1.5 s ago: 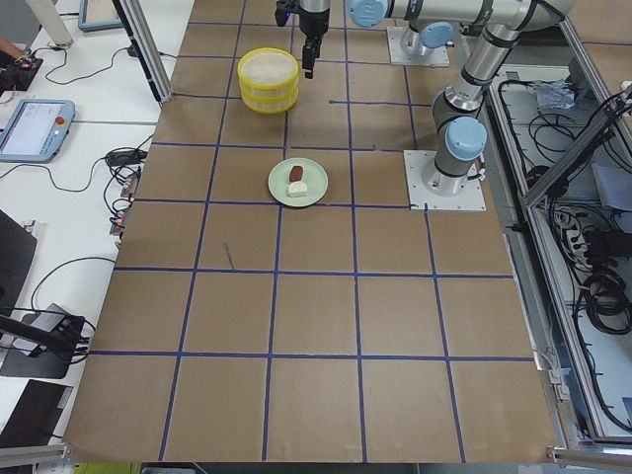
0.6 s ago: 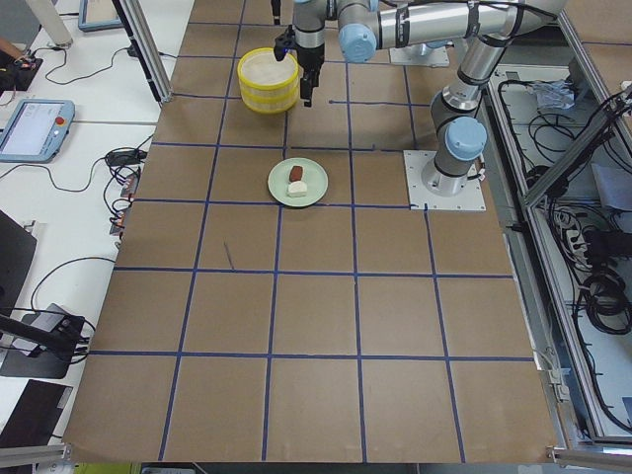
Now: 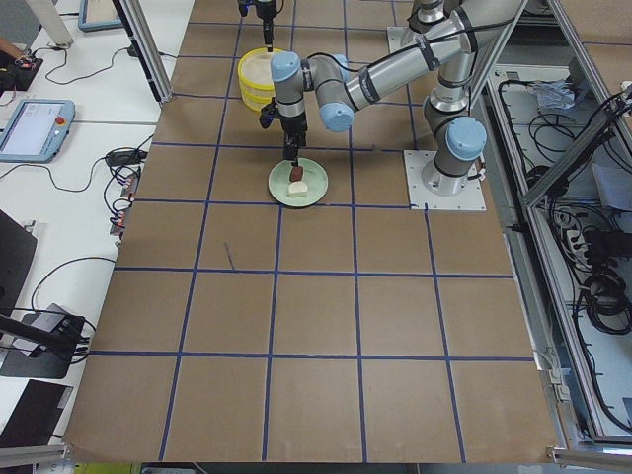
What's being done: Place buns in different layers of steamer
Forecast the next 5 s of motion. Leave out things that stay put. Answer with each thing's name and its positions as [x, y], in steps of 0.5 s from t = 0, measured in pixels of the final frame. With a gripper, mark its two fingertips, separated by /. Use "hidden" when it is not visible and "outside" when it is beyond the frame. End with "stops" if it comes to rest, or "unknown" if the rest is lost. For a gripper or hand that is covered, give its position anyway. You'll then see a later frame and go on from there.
white bun: [297, 189] [297, 189] [297, 189] [296, 189] [296, 190] [293, 186] [285, 166] [277, 135] [269, 82] [267, 72] [269, 73]
yellow steamer layer with white liner: [269, 73] [272, 72] [275, 70] [275, 47] [275, 23] [277, 5] [281, 3] [283, 2] [283, 3] stops
robot's left gripper: [296, 166]/[303, 147] [300, 185]/[306, 167] [301, 196]/[307, 179] [302, 197]/[306, 185] [302, 194]/[304, 186] [301, 189]/[301, 187] [293, 180]/[294, 180] [282, 131]/[282, 130] [274, 79]/[274, 78] [271, 73]/[271, 72] [273, 83]/[275, 69]
robot's right gripper: [271, 54]/[272, 41] [274, 58]/[275, 52] [277, 53]/[277, 52] [273, 27]/[273, 26] [270, 0]/outside outside outside outside outside stops

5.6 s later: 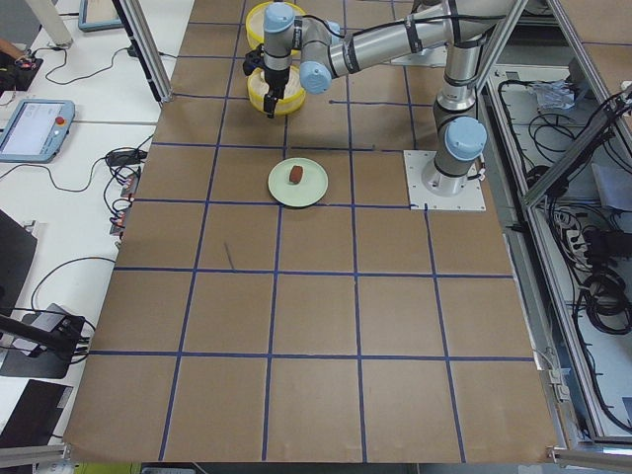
brown bun: [296, 174] [295, 174] [294, 174] [292, 173] [283, 163] [274, 117] [270, 86] [268, 74] [264, 74] [259, 74] [254, 73]
yellow steamer layer with white liner: [275, 28] [275, 43] [275, 59] [275, 72] stops
robot's left gripper: [272, 117]/[280, 100] [294, 166]/[303, 146] [299, 179]/[307, 160] [297, 183]/[303, 168] [287, 170]/[288, 167] [276, 124]/[277, 122] [274, 88]/[275, 85] [275, 70]/[275, 68] [278, 62]/[278, 59] [277, 72]/[279, 53] [272, 84]/[276, 65]
robot's right gripper: [281, 11]/[281, 9] [276, 42]/[276, 40] [281, 51]/[281, 50] [281, 55]/[282, 53] [283, 57]/[283, 55] [282, 57]/[283, 55] [281, 58]/[283, 53] [279, 54]/[282, 44] [285, 14]/[287, 1] outside outside

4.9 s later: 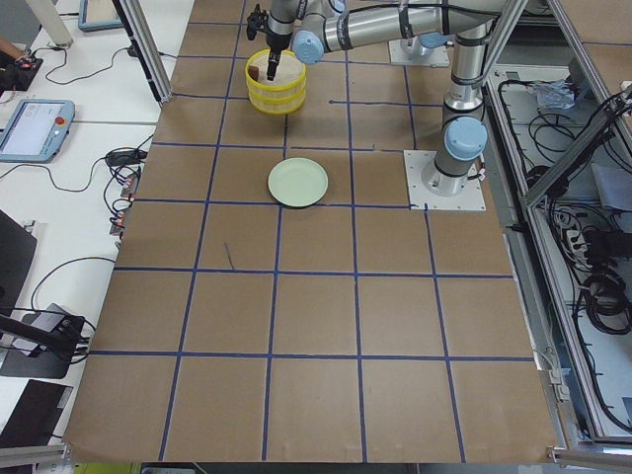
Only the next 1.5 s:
robot's left gripper: [271, 81]/[275, 61] [289, 91]/[295, 72] [316, 85]/[322, 67] [321, 84]/[327, 65]

